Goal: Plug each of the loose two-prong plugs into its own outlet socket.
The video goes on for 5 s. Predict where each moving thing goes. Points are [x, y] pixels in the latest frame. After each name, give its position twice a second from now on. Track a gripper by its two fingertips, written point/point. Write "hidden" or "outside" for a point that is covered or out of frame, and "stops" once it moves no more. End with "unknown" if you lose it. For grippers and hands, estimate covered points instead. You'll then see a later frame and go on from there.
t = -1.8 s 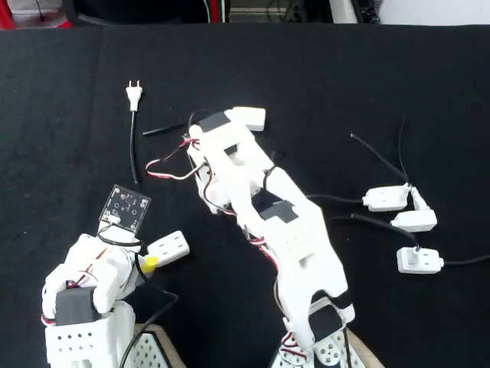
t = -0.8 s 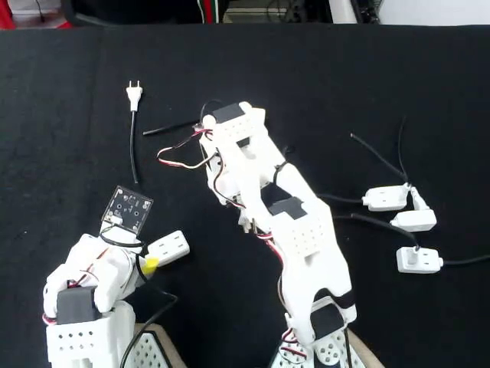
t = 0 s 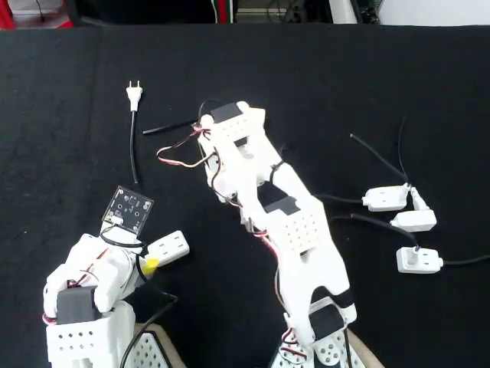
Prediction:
white two-prong plug with black cord: [246, 220] [243, 218] hidden hidden [212, 183] [209, 190] [207, 197] [207, 199] [207, 202] [194, 219] [184, 227]
left gripper: [149, 258]/[158, 261] [149, 258]/[158, 261] [142, 248]/[158, 253] [130, 232]/[160, 240] [129, 214]/[171, 226] [153, 203]/[191, 219] [177, 192]/[211, 212] [165, 210]/[187, 222] [153, 229]/[163, 233] [133, 239]/[141, 241] [125, 241]/[132, 243]
right gripper: [243, 225]/[253, 218] [240, 222]/[250, 215] [232, 203]/[243, 196] [217, 187]/[230, 182] [201, 179]/[216, 174] [201, 185]/[218, 181] [201, 191]/[220, 189] [202, 192]/[217, 189] [203, 194]/[213, 189] [184, 219]/[196, 213] [173, 227]/[186, 221]

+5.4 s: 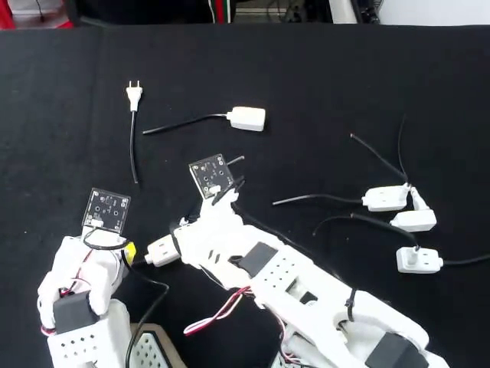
white two-prong plug with black cord: [183, 226] [184, 225] [186, 224] [184, 224] [180, 225] [181, 224] [185, 221] [171, 237] [168, 249] hidden hidden
white outlet socket with black cord: [168, 249] [168, 249] [168, 249] [166, 251] [164, 253] [165, 252] [168, 249] [162, 261] [159, 272] [160, 277] [161, 280]
right gripper: [172, 225]/[185, 219] [174, 224]/[187, 218] [175, 223]/[188, 217] [173, 223]/[187, 217] [170, 225]/[183, 218] [171, 223]/[184, 217] [174, 220]/[188, 214] [160, 237]/[173, 230] [156, 249]/[169, 243] [160, 260]/[173, 251] [164, 267]/[179, 255]

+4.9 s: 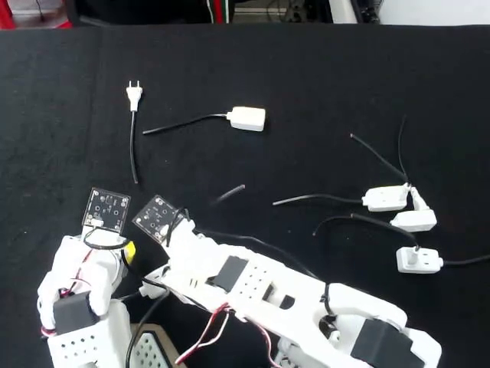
white two-prong plug with black cord: hidden hidden [172, 232] [194, 224] [210, 218] [210, 218] [211, 219] [211, 218] [212, 216] [212, 216] hidden
right gripper: [164, 268]/[178, 256] [164, 267]/[185, 252] [175, 249]/[195, 232] [201, 241]/[221, 223] [221, 232]/[239, 215] [214, 227]/[230, 210] [213, 229]/[229, 211] [211, 229]/[227, 211] [213, 226]/[227, 210] [214, 225]/[226, 211] [209, 226]/[222, 213]

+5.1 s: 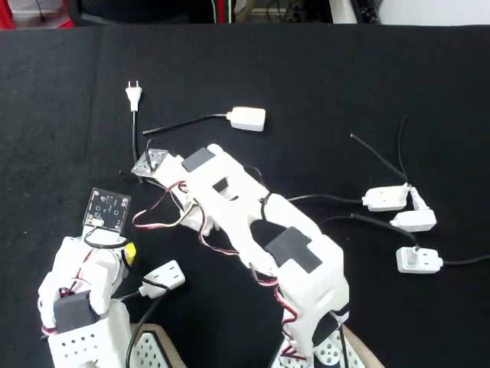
white two-prong plug with black cord: hidden hidden hidden hidden [224, 219] [227, 221] [230, 224] [234, 229] [234, 229] [230, 227] [230, 227]
left gripper: [125, 242]/[133, 244] [125, 242]/[133, 244] [136, 239]/[144, 241] [145, 237]/[153, 239] [134, 242]/[141, 243] stops
right gripper: [208, 226]/[220, 214] [212, 219]/[224, 208] [211, 207]/[222, 197] [209, 206]/[222, 196] [220, 227]/[236, 213] [229, 232]/[246, 215] [228, 234]/[245, 217] [227, 235]/[244, 220] [227, 234]/[244, 219] [226, 233]/[241, 219] [227, 234]/[240, 223]

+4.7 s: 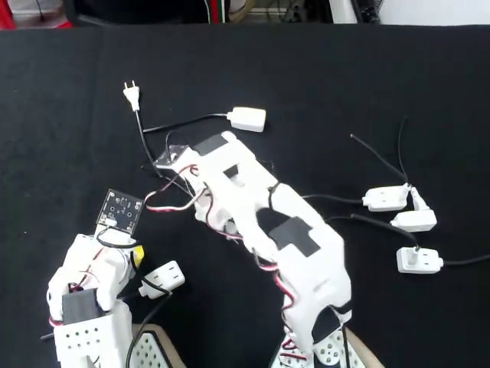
white two-prong plug with black cord: [229, 226] [230, 228] [229, 222] [220, 193] [211, 173] [203, 186] [195, 199] [191, 205] [198, 204] [238, 201] hidden
left gripper: [133, 244]/[142, 246] [133, 244]/[142, 246] [133, 244]/[142, 246] [133, 244]/[142, 245] [127, 216]/[160, 222] [141, 205]/[173, 218] [156, 194]/[186, 214] [156, 197]/[190, 214] [160, 231]/[173, 236] [160, 237]/[162, 249] [159, 239]/[158, 254]
right gripper: [226, 234]/[240, 220] [228, 235]/[240, 225] [226, 227]/[237, 218] [214, 196]/[224, 188] [200, 179]/[217, 174] [194, 188]/[210, 182] [188, 197]/[203, 190] [188, 203]/[202, 195] [196, 201]/[208, 193] [230, 201]/[243, 194] [251, 199]/[264, 192]

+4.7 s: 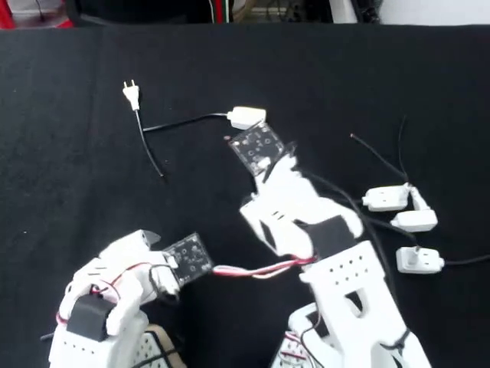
white two-prong plug with black cord: [254, 199] hidden hidden hidden hidden hidden [236, 221] [235, 220] [234, 222] hidden hidden
left gripper: [159, 238]/[158, 253] [159, 239]/[158, 254] [145, 230]/[152, 242] [111, 208]/[139, 210] [104, 207]/[134, 206] [115, 219]/[135, 220] [125, 231]/[135, 233] stops
right gripper: [244, 202]/[257, 194] [256, 198]/[269, 191] [255, 197]/[268, 191] [235, 202]/[248, 194] [228, 208]/[242, 199] [230, 214]/[245, 204] [231, 221]/[248, 209] [228, 224]/[245, 211] [224, 228]/[242, 215] [220, 235]/[238, 220] [224, 235]/[240, 222]

